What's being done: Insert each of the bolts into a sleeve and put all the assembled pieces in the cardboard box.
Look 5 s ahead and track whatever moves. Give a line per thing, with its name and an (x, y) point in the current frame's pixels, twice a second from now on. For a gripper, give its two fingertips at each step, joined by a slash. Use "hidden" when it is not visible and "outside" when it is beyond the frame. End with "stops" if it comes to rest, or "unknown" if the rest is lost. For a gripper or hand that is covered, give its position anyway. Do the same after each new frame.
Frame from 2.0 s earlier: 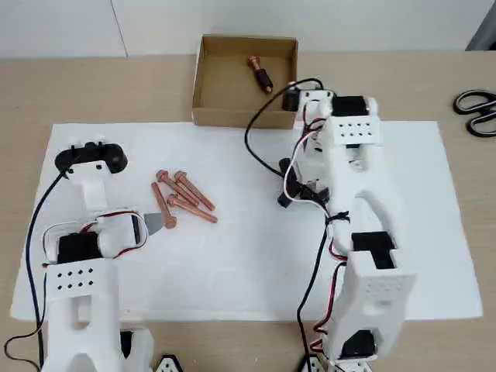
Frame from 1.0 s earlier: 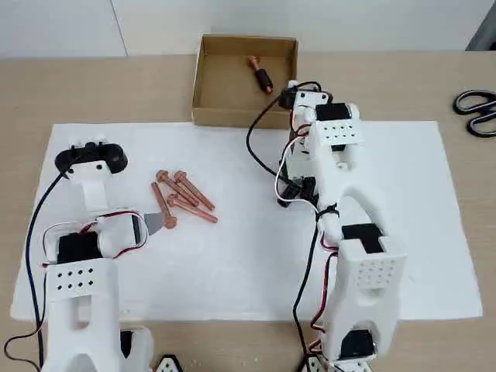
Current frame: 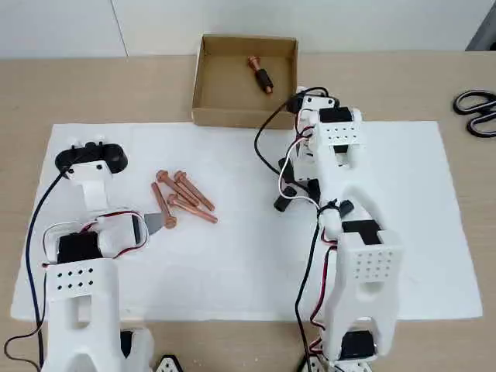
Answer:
black sleeve: (315, 190) (341, 160) (367, 176) (362, 190) (361, 191) (352, 186) (341, 180) (334, 178) stops
right gripper: (322, 187)/(307, 187) (349, 158)/(333, 157) (375, 174)/(360, 171) (370, 187)/(354, 183) (369, 187)/(353, 184) (360, 183)/(344, 180) (349, 177)/(332, 175) (342, 176)/(325, 174) stops

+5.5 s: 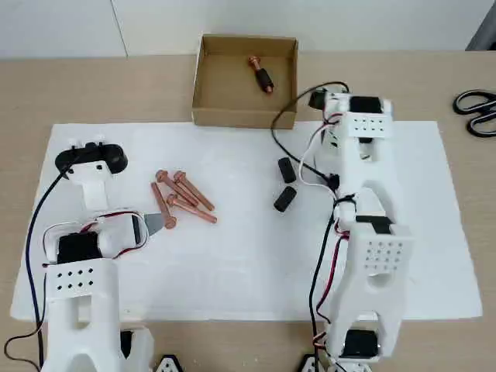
black sleeve: (335, 182) (350, 156) (350, 156) (349, 157) (349, 157) (349, 157) (349, 157) (349, 157) (349, 157) hidden hidden
copper bolt: (194, 190) (194, 190) (194, 190) (194, 190) (194, 190) (195, 190) (196, 189) (197, 191) (199, 174) (192, 133) (204, 123)
left gripper: (116, 223)/(164, 219) (110, 208)/(160, 203) (127, 193)/(174, 182) (156, 182)/(200, 162) (167, 188)/(204, 167) (176, 194)/(207, 172) (183, 190)/(200, 178) (188, 188)/(198, 181) (191, 167)/(203, 163) (184, 126)/(197, 123) (198, 120)/(210, 118)
right gripper: (343, 179)/(327, 177) (357, 153)/(341, 150) (357, 154)/(341, 151) (357, 154)/(340, 151) (357, 154)/(340, 151) (357, 154)/(340, 151) (357, 154)/(340, 151) (357, 154)/(340, 151) (357, 154)/(340, 151) (377, 119)/(360, 119) (348, 144)/(332, 146)

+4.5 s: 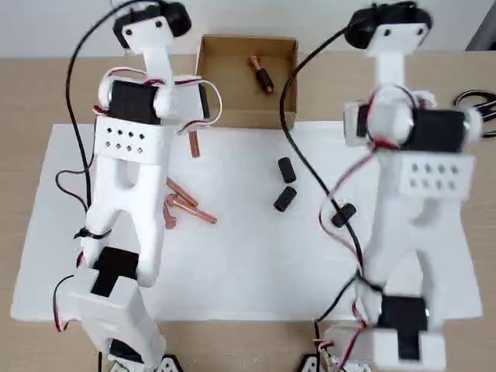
black sleeve: hidden hidden hidden (282, 198) (262, 208) (265, 202) (266, 206) (267, 207) (267, 207) hidden hidden
copper bolt: (192, 133) (204, 123) (216, 112) (230, 119) (226, 104) (236, 127) (256, 136) (260, 151) (260, 151) (265, 156) (265, 169)
left gripper: (184, 126)/(197, 123) (198, 120)/(210, 118) (211, 114)/(223, 113) (226, 122)/(236, 122) (222, 109)/(233, 107) (232, 130)/(243, 129) (251, 138)/(263, 139) (254, 153)/(267, 156) (255, 153)/(267, 156) (259, 159)/(272, 161) (259, 171)/(272, 174)
right gripper: (377, 119)/(360, 119) (348, 144)/(332, 146) (319, 168)/(303, 173) (288, 193)/(271, 198) (267, 202)/(251, 208) (273, 199)/(254, 205) (274, 202)/(256, 208) stops

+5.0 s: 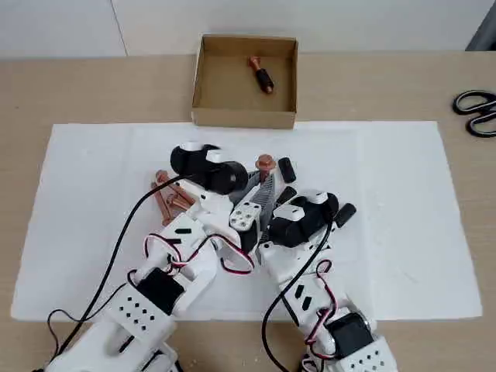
black sleeve: hidden hidden hidden (265, 209) (294, 206) (338, 155) (328, 60) hidden hidden hidden hidden
copper bolt: (265, 169) (264, 179) (262, 188) (264, 200) (295, 197) (341, 170) hidden hidden hidden hidden hidden
left gripper: (259, 171)/(272, 174) (258, 182)/(271, 185) (256, 190)/(270, 193) (238, 195)/(262, 207) (125, 189)/(167, 184) (73, 196)/(122, 186) (72, 198)/(122, 188) (74, 202)/(124, 193) stops
right gripper: (274, 203)/(257, 209) (273, 204)/(256, 210) (273, 205)/(256, 211) (273, 205)/(256, 211) (302, 202)/(284, 207) (346, 149)/(325, 148) (328, 55)/(309, 57) (289, 50)/(274, 53) (283, 64)/(267, 68) (293, 60)/(273, 66) (306, 53)/(283, 58)

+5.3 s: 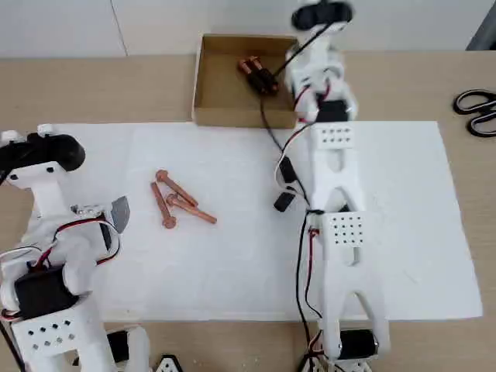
black sleeve: (343, 215) hidden (343, 215) (343, 215) (343, 215) (343, 215) (343, 215) (343, 216) (344, 216) (344, 211) (353, 193)
left gripper: (76, 205)/(126, 196) (76, 205)/(126, 196) (77, 208)/(126, 200) (79, 212)/(128, 204) (80, 214)/(130, 206) (82, 218)/(132, 211) stops
right gripper: (314, 49)/(289, 53) (358, 47)/(325, 48) (378, 80)/(341, 77) (378, 133)/(343, 126) (371, 192)/(339, 182) (358, 209)/(330, 190) (351, 215)/(327, 194) (349, 220)/(328, 199) (350, 221)/(334, 204) (350, 215)/(339, 202) (360, 196)/(345, 186)

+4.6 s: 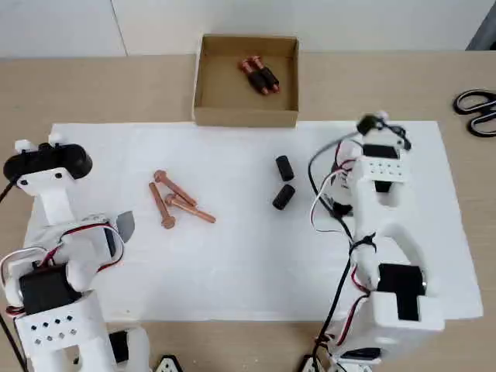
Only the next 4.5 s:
black sleeve: (344, 208) (355, 190) hidden hidden hidden (333, 189) (333, 189) (333, 189) (333, 189) hidden
copper bolt: (175, 188) (175, 188) (175, 188) (175, 188) (175, 188) (175, 188) (176, 188) (177, 187) (179, 182) (178, 154)
left gripper: (82, 218)/(132, 211) (82, 218)/(132, 211) (77, 208)/(128, 198) (121, 197)/(159, 179) (156, 188)/(184, 165) (161, 189)/(182, 168) (165, 186)/(175, 177) (166, 184)/(175, 176) (169, 178)/(179, 170) (168, 147)/(179, 141)
right gripper: (350, 212)/(339, 199) (363, 192)/(347, 183) (347, 185)/(329, 185) (345, 185)/(327, 186) (342, 185)/(325, 187) (342, 185)/(324, 188) (342, 185)/(324, 188) (342, 185)/(324, 188) (342, 185)/(324, 188) (346, 171)/(329, 174)

